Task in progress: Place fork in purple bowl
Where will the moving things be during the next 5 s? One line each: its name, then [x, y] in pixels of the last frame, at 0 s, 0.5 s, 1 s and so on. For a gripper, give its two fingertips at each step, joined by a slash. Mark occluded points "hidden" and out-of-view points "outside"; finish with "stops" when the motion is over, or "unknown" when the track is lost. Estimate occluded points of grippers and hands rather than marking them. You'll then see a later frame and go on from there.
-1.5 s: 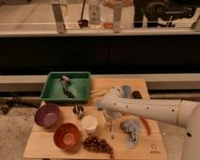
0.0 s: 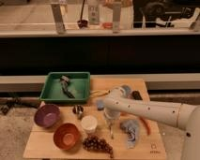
metal fork: [111, 128] [111, 128] [110, 127] [110, 127] [110, 126] [110, 126] stops
robot's right gripper: [107, 123]/[114, 120] [109, 122]/[110, 121] [108, 122]/[110, 120] [109, 118]/[110, 117] [104, 119]/[114, 114] [101, 120]/[118, 111] [101, 118]/[119, 111] [100, 119]/[118, 112] [99, 119]/[117, 112] [98, 119]/[116, 113] [98, 120]/[116, 114]

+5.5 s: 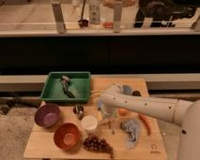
metal fork: [109, 125] [110, 125] [111, 125] [111, 124] [106, 121] [93, 111] [80, 101] [77, 101] [73, 101] [70, 101] [67, 101]
robot's right gripper: [98, 122]/[117, 116] [102, 122]/[117, 118] [106, 121]/[114, 119] [108, 120]/[110, 119] [108, 116]/[109, 116] [103, 102]/[104, 101] [80, 97]/[81, 96] [58, 100]/[59, 99] [51, 101]/[52, 100] [50, 103]/[50, 102] [48, 104]/[48, 103]

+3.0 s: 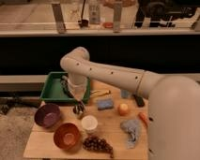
metal fork: [80, 101] [77, 101] [73, 101] [70, 101] [67, 101] [64, 101] [60, 101] [57, 101] [54, 102] [50, 102] [47, 102]
robot's right gripper: [80, 97]/[81, 96] [58, 100]/[59, 99] [51, 101]/[52, 100] [50, 103]/[50, 102] [48, 104]/[48, 103] [47, 104]/[48, 103] [47, 104]/[47, 103] [46, 104]/[47, 103] stops

